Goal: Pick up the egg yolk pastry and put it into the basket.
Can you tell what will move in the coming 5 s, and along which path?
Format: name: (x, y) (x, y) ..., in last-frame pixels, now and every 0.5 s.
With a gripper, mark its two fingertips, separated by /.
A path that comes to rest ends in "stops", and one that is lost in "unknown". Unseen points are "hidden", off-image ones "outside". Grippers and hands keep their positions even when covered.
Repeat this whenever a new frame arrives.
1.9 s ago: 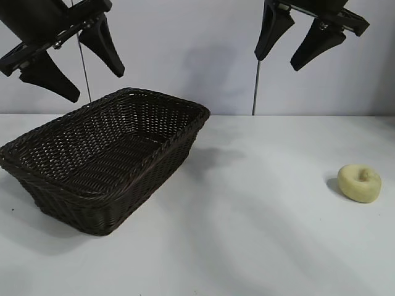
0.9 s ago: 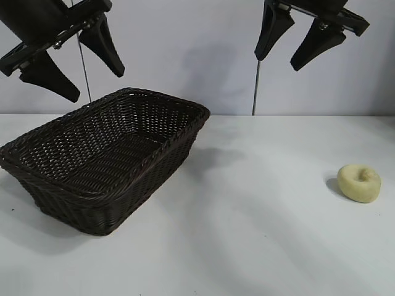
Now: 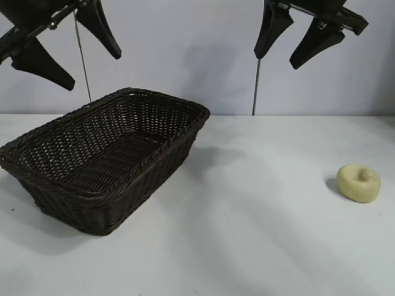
dark wicker basket: (105, 160) (105, 160) (105, 160) (106, 159) (106, 158) (106, 158) (106, 158) (112, 153) (118, 146) (129, 127) (142, 133)
robot's left gripper: (94, 95)/(126, 75) (56, 120)/(98, 100) (17, 172)/(64, 148) (26, 190)/(65, 161) (22, 195)/(61, 166) (34, 216)/(68, 185) (44, 217)/(67, 196) (52, 212)/(58, 206) (32, 199)/(38, 193) (42, 159)/(48, 155) (49, 141)/(56, 138)

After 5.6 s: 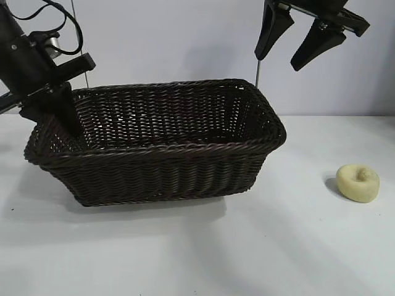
dark wicker basket: (156, 142) (176, 155) (174, 158) (175, 166) stops
robot's left gripper: (83, 150)/(89, 148) (106, 159)/(112, 156) (109, 166)/(114, 164) (104, 171)/(120, 165) (90, 164)/(117, 156) (72, 107)/(101, 98) (77, 89)/(107, 73) (96, 95)/(124, 77) (106, 103)/(134, 85) stops
robot's right gripper: (262, 68)/(286, 76) (262, 68)/(286, 76) (262, 68)/(286, 76) (262, 68)/(286, 76) (262, 68)/(286, 76) (262, 68)/(286, 76) (261, 67)/(286, 75) (261, 65)/(285, 73) (280, 73)/(306, 79) (355, 83)/(383, 87) (345, 121)/(375, 125)

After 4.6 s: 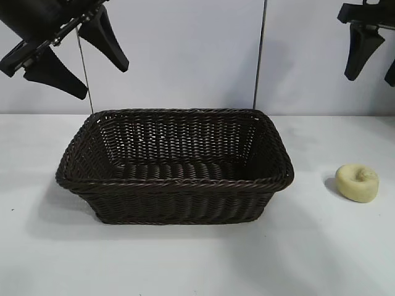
yellow egg yolk pastry: (359, 183) (359, 183) (359, 183) (359, 183) (355, 160) (332, 83) (291, 76) (239, 101) (199, 132) (199, 175) (199, 175)
robot's right gripper: (356, 86)/(384, 91) (343, 131)/(373, 136) (349, 187)/(379, 191) (361, 197)/(381, 199) (361, 181)/(366, 181) (339, 87)/(343, 88) (294, 86)/(299, 87) (217, 99)/(222, 100) (198, 144)/(203, 144) (190, 150)/(215, 151) (219, 102)/(246, 106)

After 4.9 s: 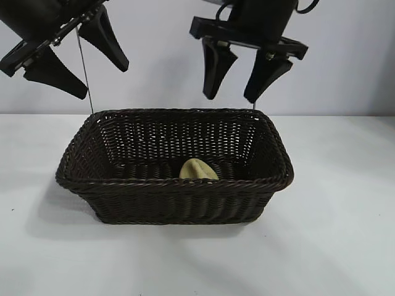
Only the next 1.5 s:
robot's right gripper: (209, 110)/(237, 114) (263, 72)/(290, 77) (268, 85)/(295, 89) (268, 86)/(296, 91)

